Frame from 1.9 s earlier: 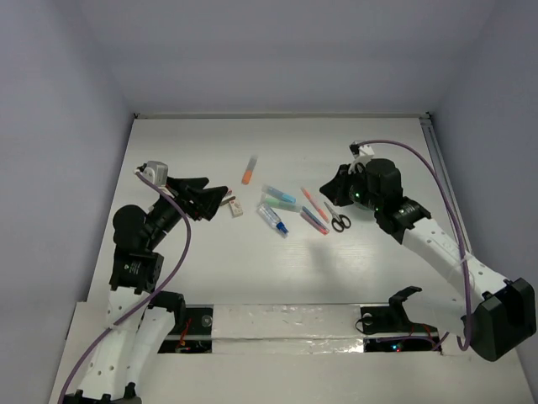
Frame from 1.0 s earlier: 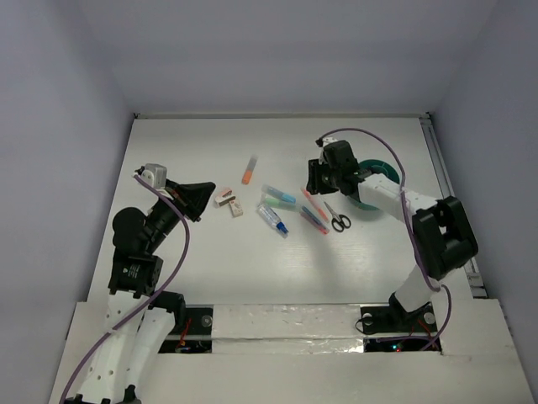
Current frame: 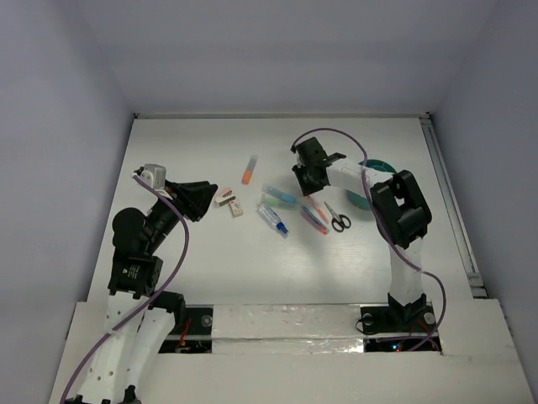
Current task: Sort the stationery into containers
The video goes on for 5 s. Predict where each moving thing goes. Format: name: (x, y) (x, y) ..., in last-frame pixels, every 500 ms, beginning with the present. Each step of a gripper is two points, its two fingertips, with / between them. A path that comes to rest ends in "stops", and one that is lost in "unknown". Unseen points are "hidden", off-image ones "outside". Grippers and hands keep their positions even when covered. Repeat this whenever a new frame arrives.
orange pen: (316, 205) (322, 205) (326, 179) hidden hidden hidden (356, 173) stops
robot's right gripper: (305, 193)/(309, 192) (312, 189)/(312, 188) (317, 155)/(318, 154) (350, 132)/(351, 132) (363, 137)/(364, 137) (355, 141)/(363, 142) (305, 193)/(312, 191) (308, 216)/(313, 215) (307, 210)/(312, 209) (306, 206)/(308, 205) (305, 205)/(309, 204)

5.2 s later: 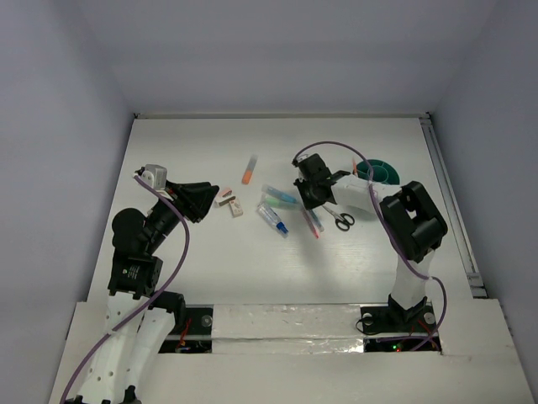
blue pen: (314, 218) (323, 193) hidden hidden hidden hidden (360, 178) stops
pink pen: (310, 223) (295, 230) (290, 233) stops
robot's right gripper: (307, 205)/(308, 204) (314, 183)/(316, 183) (361, 140)/(362, 141) (370, 148)/(371, 149) (365, 150)/(370, 151) (340, 157)/(340, 157) (262, 210)/(269, 206) (272, 221)/(282, 215) (279, 227)/(286, 223) (280, 232)/(286, 227) (281, 234)/(285, 231)

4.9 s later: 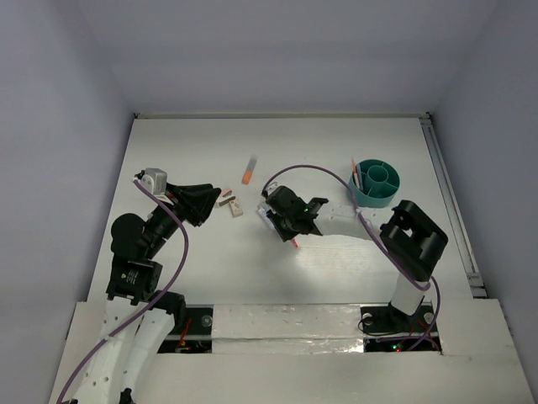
clear bottle with blue cap: (272, 220) (271, 220) (267, 214) (305, 189) (354, 160) (369, 173) (375, 175) (378, 176) stops
robot's left gripper: (212, 184)/(220, 187) (212, 184)/(220, 187) (212, 184)/(219, 187) (211, 184)/(219, 187) (220, 199)/(228, 205) (213, 206)/(221, 214) stops
robot's right gripper: (281, 234)/(285, 231) (281, 236)/(284, 234) (279, 232)/(282, 230) (297, 215)/(301, 213) (358, 178)/(362, 178) (370, 192)/(374, 192) (376, 188)/(380, 189) (378, 189)/(381, 190) (379, 196)/(383, 198) (379, 196)/(383, 198) (380, 185)/(385, 186)

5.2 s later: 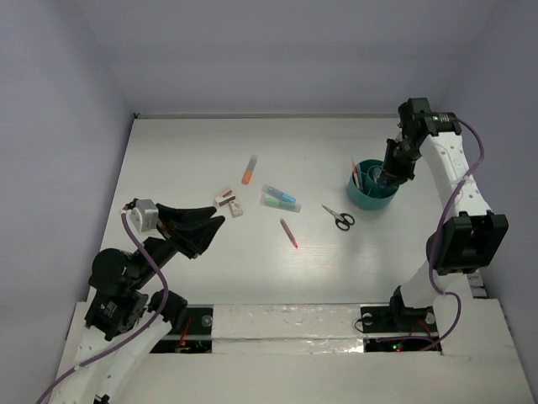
robot's left gripper: (216, 207)/(224, 215) (216, 207)/(224, 215) (217, 206)/(225, 214) (221, 205)/(225, 209) (220, 199)/(222, 200) (236, 199)/(238, 200) (238, 201)/(240, 201) (226, 190)/(229, 191) (216, 187)/(219, 188) stops
robot's right gripper: (380, 185)/(384, 186) (380, 186)/(384, 188) (374, 179)/(389, 184) (347, 169)/(347, 169) (287, 212)/(287, 212) (294, 220)/(294, 220) (290, 206)/(292, 205) (270, 198)/(277, 193) (270, 203)/(275, 199) (271, 210)/(276, 205) (272, 212)/(280, 206)

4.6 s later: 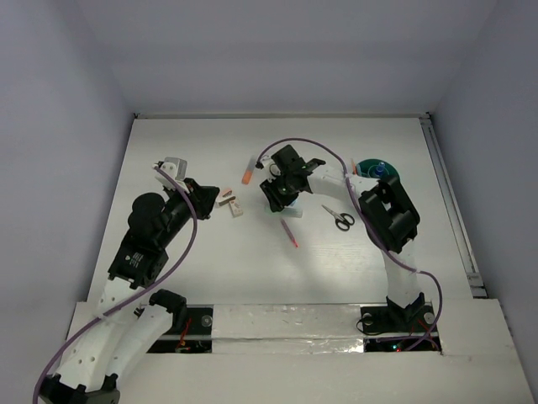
green highlighter: (284, 210) (285, 210) (285, 211) (287, 211) (318, 186) (371, 166) hidden hidden hidden hidden (393, 187)
robot's left gripper: (215, 187)/(218, 188) (215, 187)/(218, 187) (214, 187)/(217, 187) (214, 187)/(217, 187) (215, 187)/(218, 188) (221, 191)/(224, 192) (222, 191)/(224, 192) (222, 191)/(225, 192) (221, 191)/(225, 192) (224, 191)/(227, 192) (259, 211)/(261, 212)
robot's right gripper: (272, 211)/(278, 205) (272, 213)/(280, 206) (272, 213)/(278, 207) (277, 211)/(281, 207) (286, 177)/(291, 173) (385, 154)/(392, 157) (405, 161)/(411, 165) (399, 167)/(404, 171) (394, 167)/(406, 175) (388, 163)/(388, 163) (335, 186)/(335, 186)

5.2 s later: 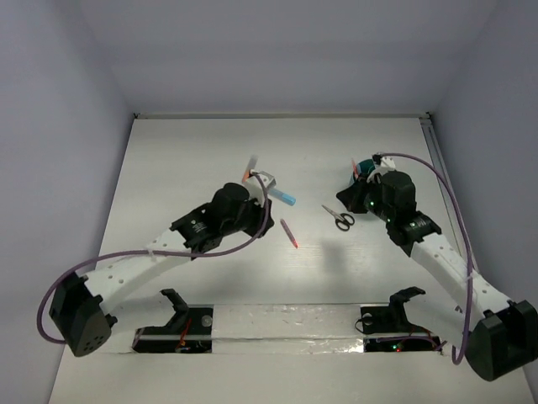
pink pen: (289, 233) hidden hidden hidden hidden hidden (310, 223) (298, 231) (288, 237) (282, 238) (283, 240)
robot's left gripper: (266, 218)/(272, 221) (277, 226)/(287, 241) (285, 221)/(291, 238) (287, 220)/(292, 237) (291, 228)/(293, 234) (283, 212)/(287, 217) (288, 223)/(293, 227) (288, 213)/(293, 217) (258, 206)/(265, 209) (247, 206)/(255, 209) (247, 207)/(262, 212)
robot's right gripper: (336, 194)/(336, 194) (346, 197)/(346, 197) (349, 204)/(349, 204) (349, 204)/(349, 204) (348, 204)/(348, 204) (334, 218)/(334, 218) (312, 218)/(320, 218) (303, 212)/(306, 211) (278, 233)/(280, 232) (266, 234)/(269, 230) (268, 238)/(276, 225)

